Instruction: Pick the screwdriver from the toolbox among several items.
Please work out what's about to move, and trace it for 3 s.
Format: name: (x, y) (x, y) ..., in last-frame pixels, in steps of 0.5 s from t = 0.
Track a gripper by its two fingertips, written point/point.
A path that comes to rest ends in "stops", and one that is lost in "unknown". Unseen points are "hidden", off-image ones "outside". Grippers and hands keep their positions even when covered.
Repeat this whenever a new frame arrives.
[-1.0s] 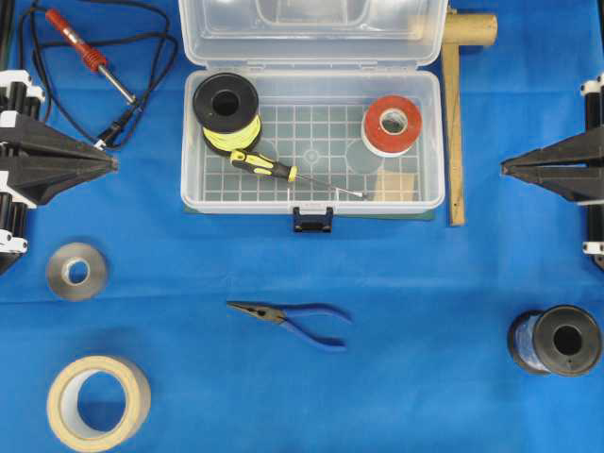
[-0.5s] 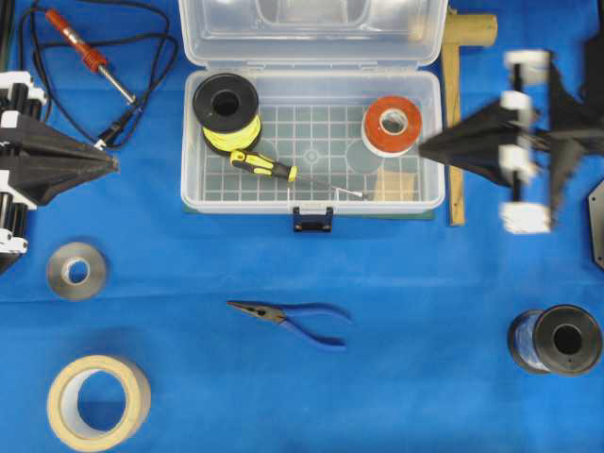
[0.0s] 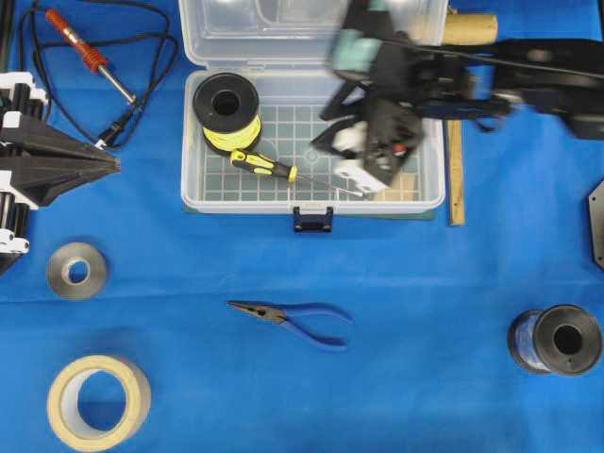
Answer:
yellow and black screwdriver: (283, 171) (283, 171) (285, 168) (294, 168) (303, 217) (292, 241) (281, 265)
robot's right gripper: (315, 147)/(331, 113) (269, 174)/(293, 134) (269, 176)/(279, 159) (275, 155)/(286, 137) (279, 244)/(288, 221) (255, 276)/(263, 256) (252, 293)/(271, 246)

